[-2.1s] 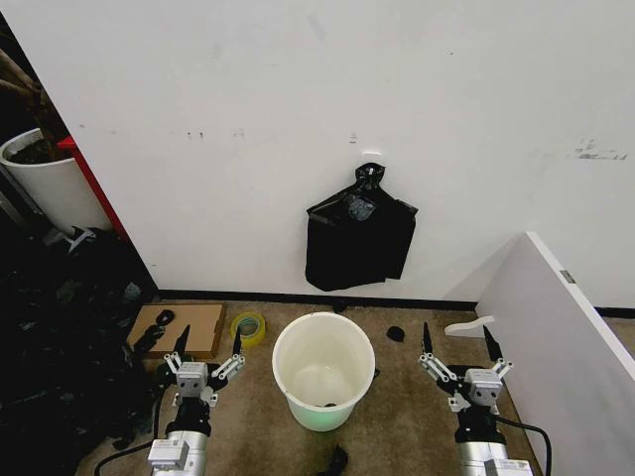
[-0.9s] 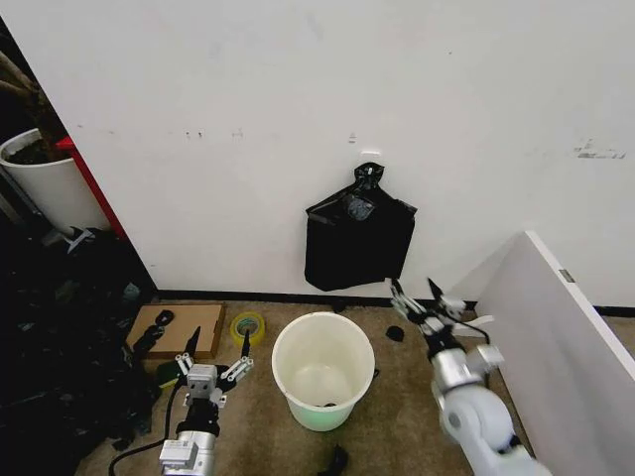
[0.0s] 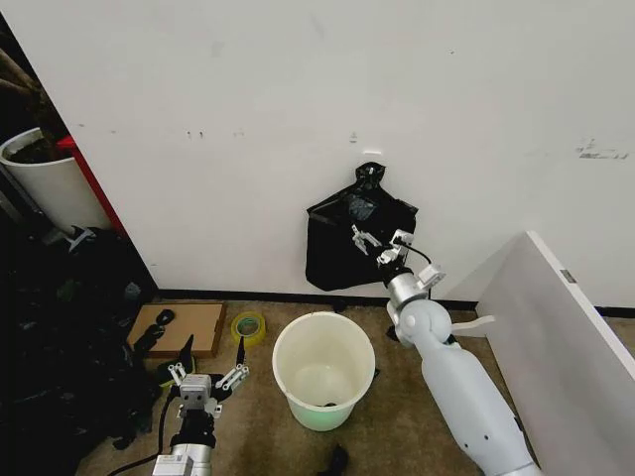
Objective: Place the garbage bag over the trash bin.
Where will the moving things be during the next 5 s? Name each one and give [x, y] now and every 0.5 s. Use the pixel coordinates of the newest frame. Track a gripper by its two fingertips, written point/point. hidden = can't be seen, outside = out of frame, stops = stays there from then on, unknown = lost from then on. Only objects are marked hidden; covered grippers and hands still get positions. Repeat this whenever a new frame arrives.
black garbage bag: [359, 238] [359, 238] [359, 238] [356, 237] [357, 237] [365, 245] [370, 256] [370, 266] [370, 271] [368, 265] [367, 262]
robot's left gripper: [194, 336]/[240, 337] [192, 335]/[239, 336] [192, 334]/[239, 334] [194, 335]/[241, 335] [196, 333]/[242, 334] [199, 333]/[244, 334] [198, 333]/[244, 333] [199, 333]/[244, 333] [199, 333]/[244, 334] [217, 306]/[262, 311] [279, 251]/[318, 271]
robot's right gripper: [376, 222]/[353, 216] [366, 215]/[350, 210] [361, 211]/[358, 210] [364, 229]/[364, 229] [367, 264]/[367, 264] [368, 306]/[368, 306] [367, 331]/[367, 331] [367, 351]/[367, 351] [364, 364]/[364, 364] [364, 340]/[364, 341] [355, 331]/[355, 331]

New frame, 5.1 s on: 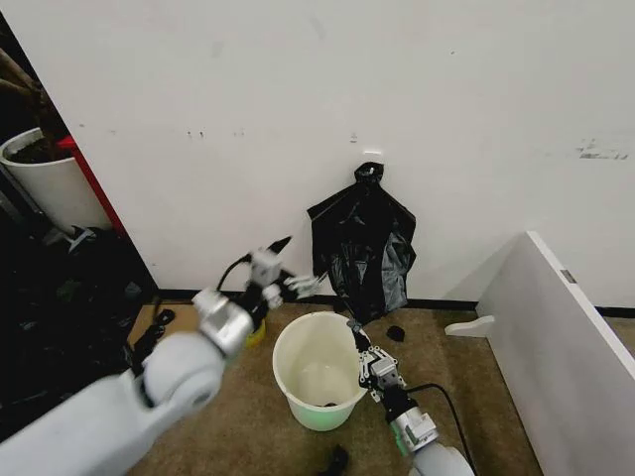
robot's left gripper: [294, 236]/[332, 255] [338, 238]/[372, 260] [346, 241]/[376, 258] [359, 250]/[379, 260] [360, 252]/[363, 254] [350, 242]/[350, 242] [343, 237]/[343, 237] [344, 240]/[344, 240] [347, 240]/[347, 240] [346, 241]/[347, 241] [342, 238]/[342, 238]
robot's right gripper: [355, 330]/[355, 330] [360, 326]/[360, 326] [363, 325]/[363, 325] [363, 320]/[363, 320] [362, 320]/[362, 320] [366, 318]/[362, 320] [395, 312]/[368, 322] [402, 283]/[371, 286] [399, 274]/[381, 274] [388, 274]/[387, 274] [392, 279]/[392, 279]

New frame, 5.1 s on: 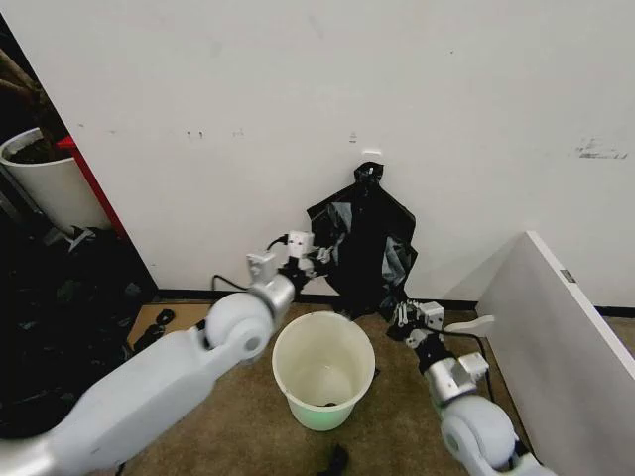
black garbage bag: [363, 256] [349, 274] [340, 297] [338, 321] [323, 332] [331, 347] [328, 345] [326, 344] [328, 346] [330, 349] [331, 357]
robot's left gripper: [338, 237]/[338, 237] [306, 260]/[307, 260] [305, 275]/[305, 275] [305, 301]/[305, 301] [296, 313]/[296, 313] [312, 329]/[313, 329] [305, 310]/[305, 310] [304, 320]/[304, 320] [296, 326]/[296, 326] [284, 335]/[284, 335] [277, 351]/[277, 351]
robot's right gripper: [393, 282]/[393, 282] [376, 302]/[376, 302] [372, 316]/[372, 316] [365, 327]/[364, 327] [360, 337]/[360, 337] [371, 356]/[371, 356] [352, 346]/[352, 346] [368, 346]/[368, 346] [375, 359]/[375, 359] [390, 373]/[390, 373] [392, 386]/[392, 386]

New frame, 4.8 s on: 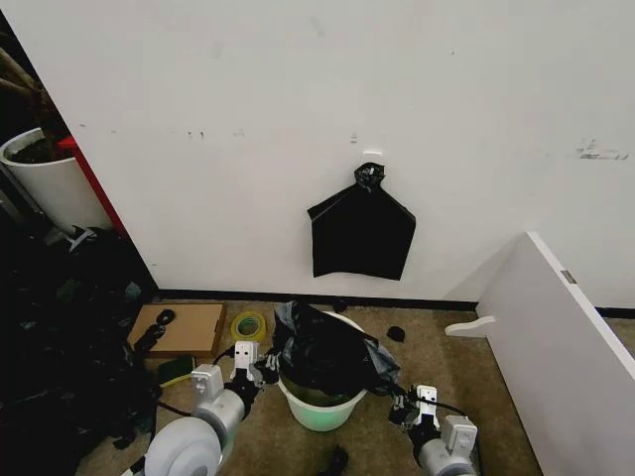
black garbage bag: [330, 353] [331, 364] [330, 377] [327, 384] [326, 384] [324, 384] [323, 387] [326, 389] [320, 388] [314, 388] [319, 390]
robot's left gripper: [282, 342]/[282, 342] [272, 364]/[272, 364] [267, 391]/[267, 391] [264, 406]/[264, 406] [260, 396]/[260, 396] [255, 384]/[255, 384] [253, 401]/[267, 402] [240, 411]/[274, 412] [209, 398]/[249, 399] [207, 392]/[246, 396] [224, 393]/[259, 405]
robot's right gripper: [391, 383]/[391, 383] [390, 393]/[390, 393] [388, 402]/[388, 402] [385, 414]/[385, 414] [384, 405]/[384, 405] [388, 399]/[388, 399] [392, 403]/[378, 405] [411, 407]/[376, 412] [418, 406]/[379, 410] [416, 395]/[376, 402] [412, 394]/[372, 405]

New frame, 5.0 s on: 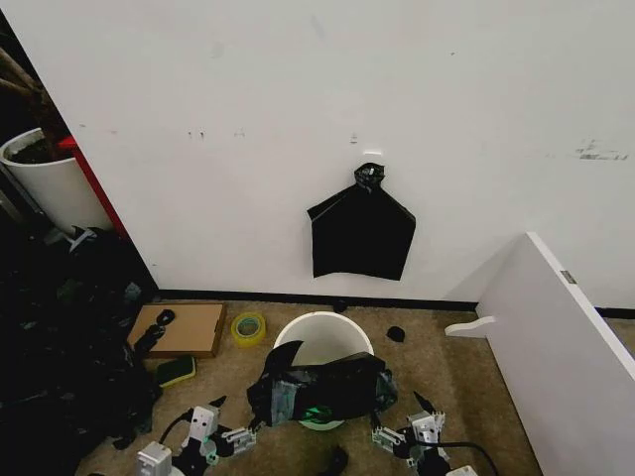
robot's left gripper: [224, 393]/[259, 405] [212, 396]/[249, 413] [218, 394]/[256, 410] [226, 392]/[264, 411] [227, 384]/[263, 404] [228, 388]/[264, 409] [230, 388]/[266, 409] [226, 391]/[263, 411] [224, 399]/[261, 422] [220, 391]/[258, 411] [221, 391]/[259, 411]
robot's right gripper: [412, 394]/[372, 405] [398, 385]/[358, 399] [342, 381]/[302, 409] [325, 375]/[286, 404] [333, 391]/[301, 403] [309, 399]/[279, 409] [293, 396]/[279, 400] [288, 387]/[288, 387] [288, 383]/[288, 383] [317, 390]/[297, 400] [338, 397]/[301, 417]

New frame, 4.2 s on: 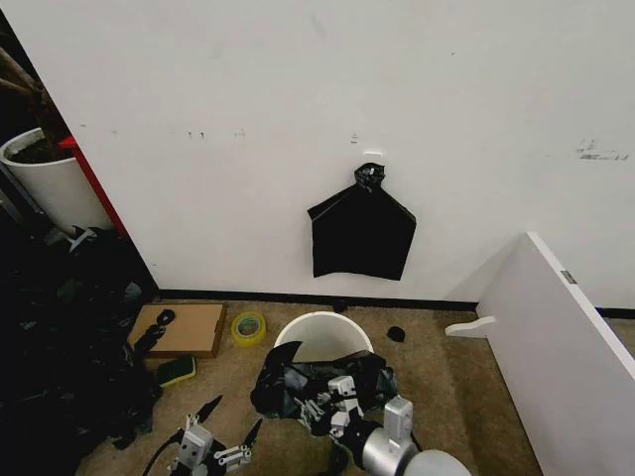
robot's left gripper: [220, 396]/[258, 416] [221, 392]/[259, 412] [222, 391]/[260, 411] [227, 389]/[264, 410] [261, 390]/[295, 420] [246, 375]/[279, 402] [234, 362]/[268, 384] [222, 367]/[257, 386] [205, 412]/[243, 433] [215, 388]/[255, 404] [216, 389]/[258, 403]
robot's right gripper: [299, 387]/[291, 391] [325, 390]/[297, 405] [316, 390]/[279, 413] [286, 374]/[249, 384] [296, 365]/[259, 372] [295, 365]/[258, 373] [297, 365]/[260, 373] [297, 377]/[259, 389] [304, 371]/[264, 397] [374, 311]/[343, 329] [365, 306]/[340, 322]

